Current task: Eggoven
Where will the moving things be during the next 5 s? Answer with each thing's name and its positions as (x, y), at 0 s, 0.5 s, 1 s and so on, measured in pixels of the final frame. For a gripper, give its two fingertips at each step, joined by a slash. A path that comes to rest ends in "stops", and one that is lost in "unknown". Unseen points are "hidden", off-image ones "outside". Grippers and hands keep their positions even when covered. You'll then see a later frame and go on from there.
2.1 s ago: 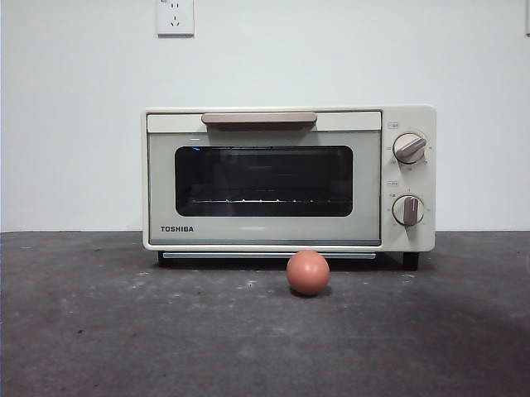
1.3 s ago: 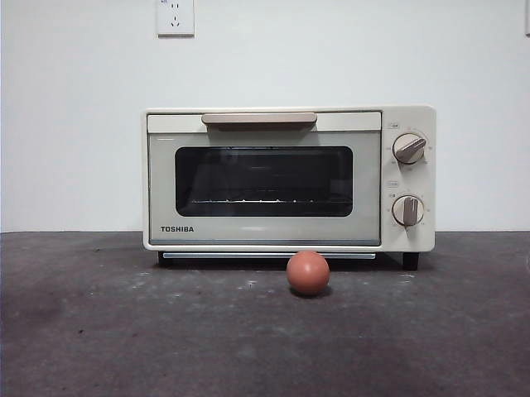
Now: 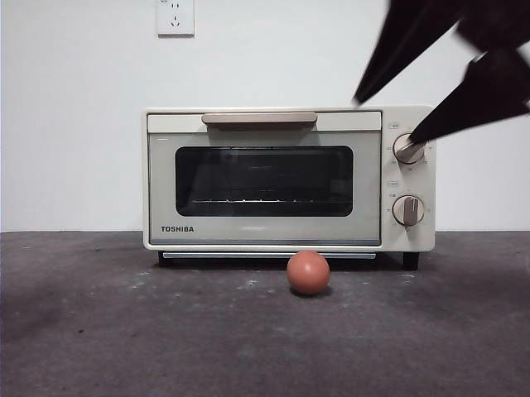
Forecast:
brown egg: (308, 273) (308, 273) (308, 273) (310, 273) (308, 247) (363, 84) (416, 7) hidden hidden hidden hidden
toaster oven door: (264, 178) (264, 178) (264, 178) (264, 178) (264, 178) (264, 178) (264, 178) (264, 178) (264, 178) (263, 179) (260, 210)
left gripper: outside outside outside outside outside (120, 43)/(123, 36) (201, 74)/(204, 67) (236, 102)/(239, 96) (245, 113)/(250, 109) (267, 117)/(272, 112) (273, 188)/(280, 183)
right gripper: (356, 103)/(410, 140) (283, 218)/(342, 232) (274, 268)/(333, 274) (284, 281)/(329, 282) (281, 251)/(326, 251) (329, 89)/(380, 98) (377, 8)/(423, 32) outside outside outside outside

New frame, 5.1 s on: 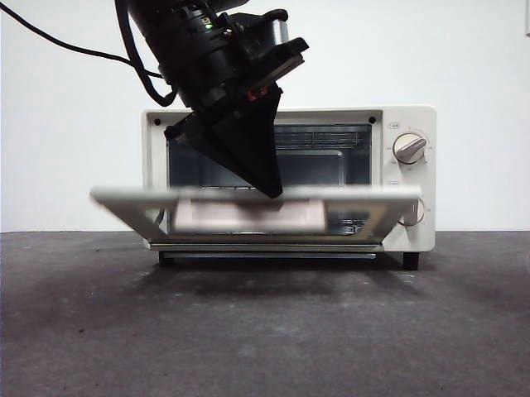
brown egg: hidden (423, 3) (309, 123) (293, 181) (303, 192) stops
toaster oven door: (260, 215) (259, 261) stops
left gripper: (273, 198)/(281, 193) (229, 50)/(236, 45) outside outside outside outside outside outside (54, 136)/(59, 129) (87, 237)/(92, 230) (112, 282)/(117, 274)
right gripper: outside (388, 3)/(437, 20) (282, 128)/(325, 135) (269, 185)/(308, 190) (280, 196)/(319, 200) (282, 198)/(323, 204) (284, 189)/(327, 196) (286, 121)/(334, 134) outside outside outside

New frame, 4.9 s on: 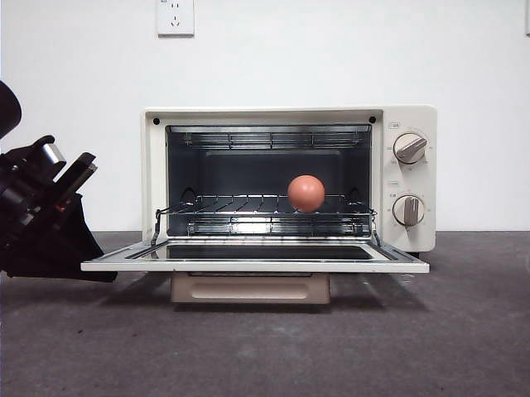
brown egg: (306, 194) (306, 183) (305, 181) (303, 186) stops
toaster oven door: (259, 261) (262, 218) (264, 185) (265, 178) stops
left gripper: (112, 281)/(117, 274) (132, 237)/(136, 230) (151, 175)/(154, 169) (154, 124)/(156, 119) (119, 70)/(123, 62) (75, 15)/(80, 6) (58, 17)/(64, 6) (58, 17)/(64, 6) outside outside outside

